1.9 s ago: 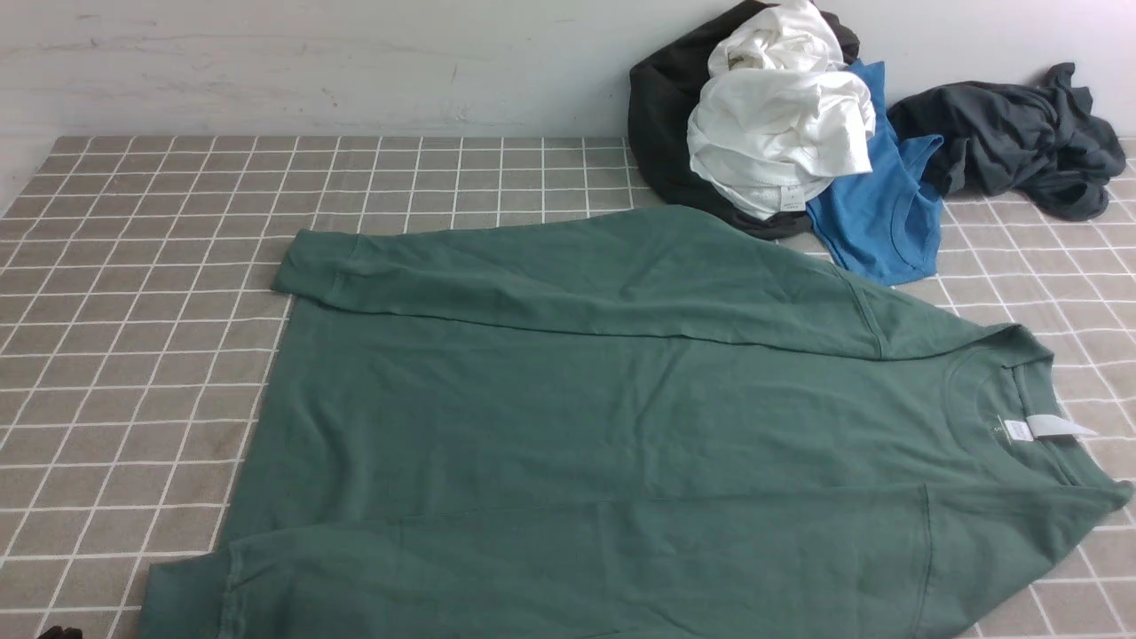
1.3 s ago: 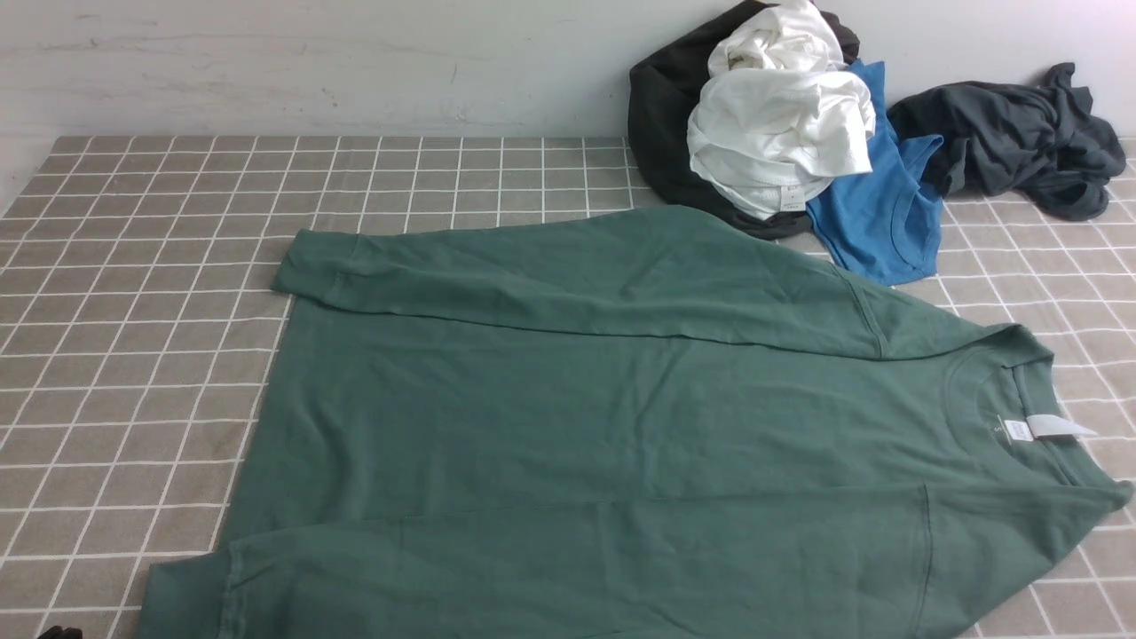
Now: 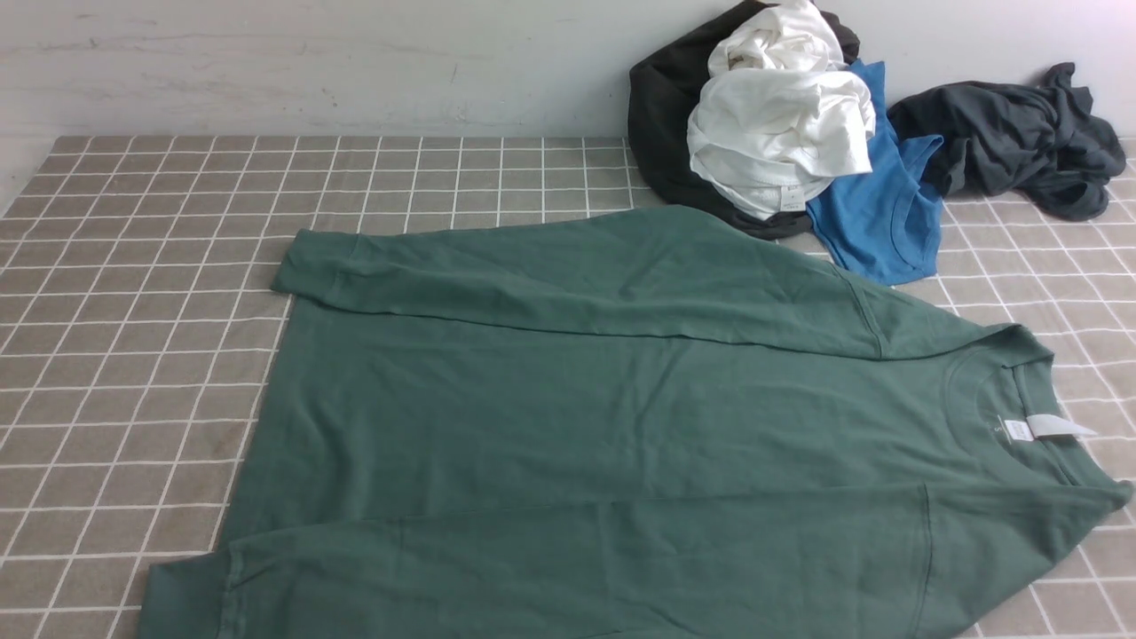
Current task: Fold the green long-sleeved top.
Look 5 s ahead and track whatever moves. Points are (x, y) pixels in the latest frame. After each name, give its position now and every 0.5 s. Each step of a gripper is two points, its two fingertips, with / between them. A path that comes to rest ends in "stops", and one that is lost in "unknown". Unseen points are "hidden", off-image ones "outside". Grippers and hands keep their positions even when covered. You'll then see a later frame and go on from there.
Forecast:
robot's left gripper: outside (154, 459)/(162, 460) (133, 601)/(212, 587) (206, 519)/(214, 518) (266, 269)/(273, 269) (253, 256)/(294, 255) (268, 281)/(312, 278) (294, 249)/(298, 249) (253, 401)/(257, 401) (190, 451)/(249, 464) outside
robot's right gripper: outside outside (941, 495)/(941, 495) (935, 480)/(935, 480) (935, 473)/(935, 473) (934, 469)/(934, 469) (906, 505)/(906, 505) (898, 524)/(898, 524) (928, 508)/(928, 508) (917, 500)/(917, 500) (889, 526)/(889, 526)

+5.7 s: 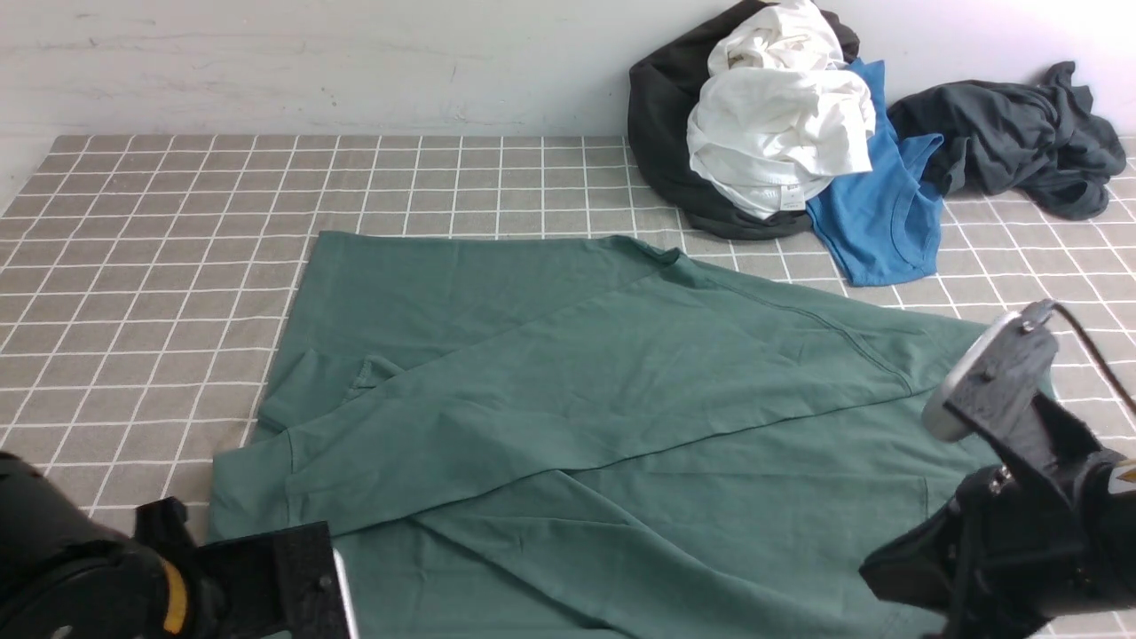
green long-sleeved top: (612, 454) (608, 452) (604, 450) (599, 427) (596, 389) (592, 352) (591, 344) (591, 341) (591, 341) (610, 338) (635, 334)
robot's left gripper: outside outside outside (196, 354)/(199, 355) (302, 214)/(307, 215) (267, 185)/(324, 196) (355, 72)/(362, 73) (84, 181)/(84, 181) (73, 637)/(73, 637) (122, 556)/(122, 556) outside
robot's right gripper: (871, 573)/(871, 572) outside/(986, 568) (963, 613)/(960, 583) (897, 366)/(898, 364) (822, 304)/(824, 303) (781, 241)/(811, 228) (618, 329)/(619, 329) (696, 178)/(699, 178) (965, 325)/(1003, 319) (945, 388)/(1004, 394) (1088, 255)/(1096, 254)

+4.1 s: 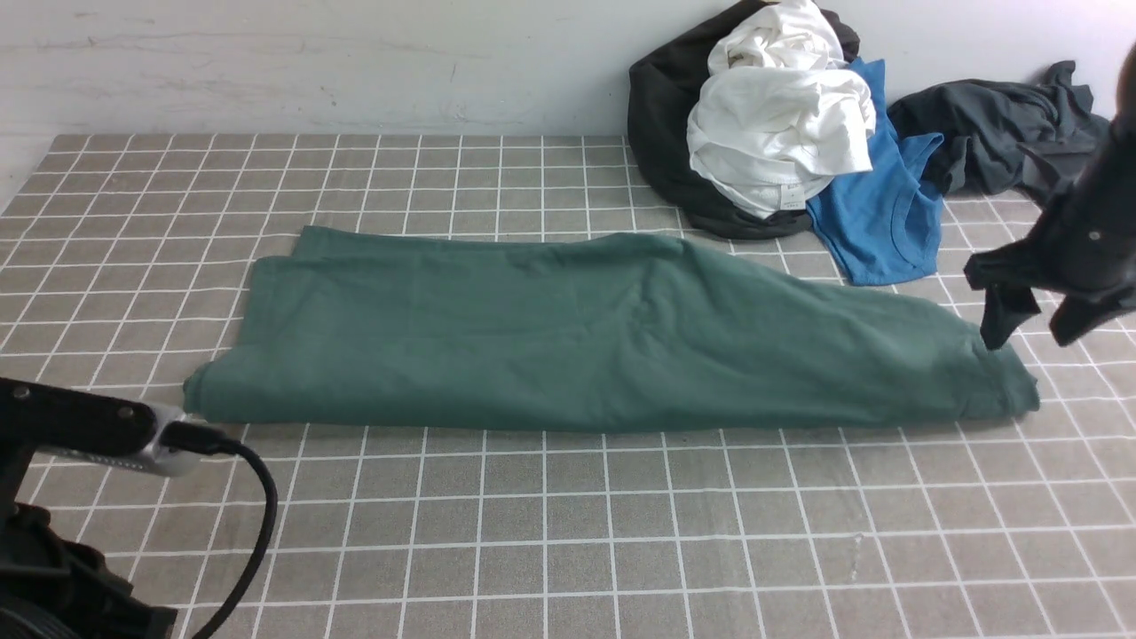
green long-sleeved top: (591, 341) (616, 337) (642, 332) (625, 340) (590, 348) stops
robot's left gripper: (101, 607)/(101, 607) (113, 567)/(113, 567) outside outside outside outside outside outside stops
robot's right gripper: (984, 346)/(1043, 342) (954, 390)/(988, 393) (1103, 161)/(1112, 161) (490, 235)/(497, 235) (441, 227)/(481, 226) (423, 366)/(424, 366) (697, 62)/(697, 62) (856, 449)/(856, 448) (913, 637)/(913, 637) (1066, 628)/(1067, 628) outside

